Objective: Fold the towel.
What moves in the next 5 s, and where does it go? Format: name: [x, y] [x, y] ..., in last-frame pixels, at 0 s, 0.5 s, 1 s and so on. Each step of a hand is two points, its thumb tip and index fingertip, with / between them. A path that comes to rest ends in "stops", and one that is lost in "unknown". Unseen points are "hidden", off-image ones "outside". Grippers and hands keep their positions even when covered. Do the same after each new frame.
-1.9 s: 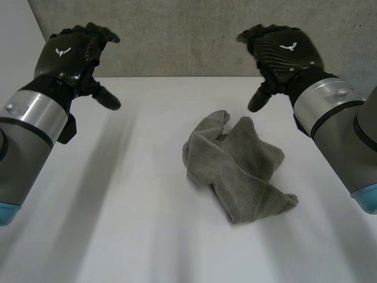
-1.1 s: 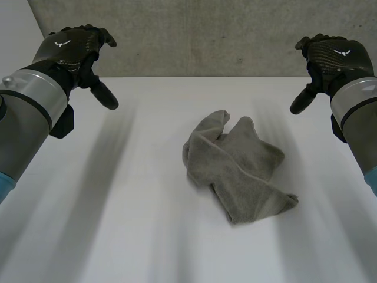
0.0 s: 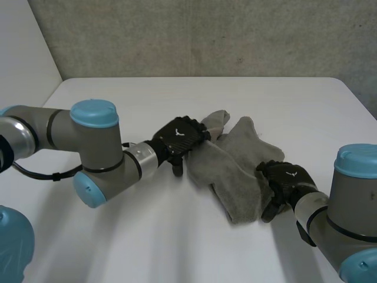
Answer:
grey towel: [234, 168] [233, 168] [168, 74] [155, 89] [183, 166] [189, 173] [193, 175] [198, 171] [206, 166] [212, 175] [216, 181]
left robot hand: [178, 174]/[209, 137] [190, 162]/[203, 146] outside outside [147, 169]/[160, 149] [137, 166]/[149, 144] [126, 173]/[140, 153] [117, 172]/[130, 156] [109, 159]/[114, 146] [106, 167]/[114, 153] [105, 172]/[115, 156]
right robot hand: [265, 219]/[257, 169] [265, 209]/[259, 186] outside outside [248, 182]/[232, 165] [251, 194]/[236, 175] [259, 196]/[246, 177] [272, 188]/[261, 169] [287, 179]/[276, 161] [290, 190]/[276, 172] [292, 196]/[276, 180]

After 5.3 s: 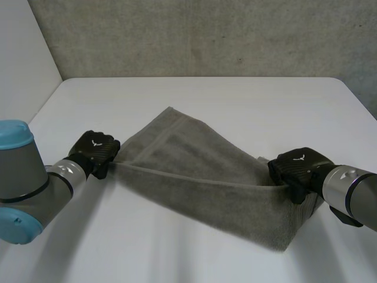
grey towel: [216, 183] [193, 117] [176, 72] [184, 109] [188, 102] [193, 116] [192, 136] [188, 140] [191, 132] [196, 130] [199, 136]
left robot hand: [105, 174]/[115, 157] [88, 99]/[96, 87] [76, 44]/[83, 36] [88, 74]/[94, 64] [98, 97]/[103, 87] [103, 121]/[107, 109] [95, 136]/[99, 124] [83, 141]/[87, 128] [79, 140]/[83, 127] [82, 144]/[87, 131] [88, 151]/[93, 139]
right robot hand: [292, 198]/[276, 183] [293, 117]/[279, 102] [293, 58]/[280, 42] [287, 85]/[275, 71] [283, 106]/[270, 94] [268, 134]/[255, 121] [275, 160]/[265, 148] [279, 178]/[271, 167] [299, 146]/[289, 136] [310, 131]/[298, 120] [307, 144]/[297, 133]

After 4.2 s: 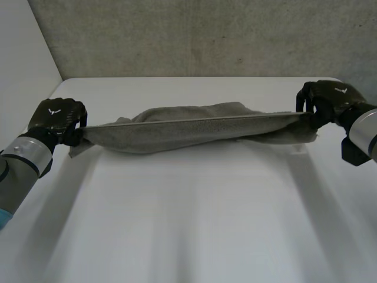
grey towel: [194, 127] [197, 133] [200, 139] [203, 144] [209, 92] [215, 40] [207, 54] [195, 136] [196, 156] [190, 157] [190, 159]
left robot hand: [79, 140]/[83, 127] [85, 147]/[89, 134] [90, 153]/[95, 142] [96, 160]/[101, 149] outside outside outside [74, 123]/[80, 110] [81, 126]/[88, 113] [91, 123]/[98, 105] [88, 138]/[98, 104]
right robot hand: [312, 123]/[299, 112] [309, 136]/[298, 125] [306, 149]/[296, 138] [303, 163]/[295, 151] outside outside outside [308, 122]/[295, 106] [308, 139]/[294, 123] [294, 154]/[280, 134] [300, 175]/[280, 143]

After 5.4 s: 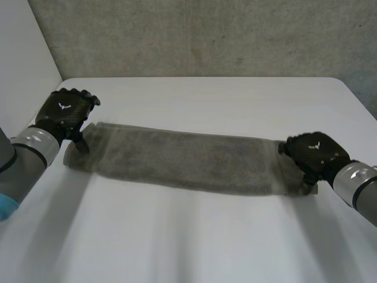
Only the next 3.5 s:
grey towel: [190, 161] [201, 160] [215, 165] [207, 170] [198, 170] [201, 173] [192, 177] [184, 179]
left robot hand: [86, 151]/[98, 103] [88, 154]/[101, 105] [86, 153]/[99, 103] [93, 147]/[107, 95] [116, 147]/[135, 94] [124, 145]/[144, 90] [121, 132]/[136, 74] [143, 141]/[152, 84]
right robot hand: [305, 192]/[280, 150] [321, 185]/[307, 166] [251, 151]/[233, 130] [230, 154]/[204, 116] [251, 181]/[232, 150] [262, 171]/[246, 151] [196, 193]/[174, 171] [192, 192]/[170, 150]

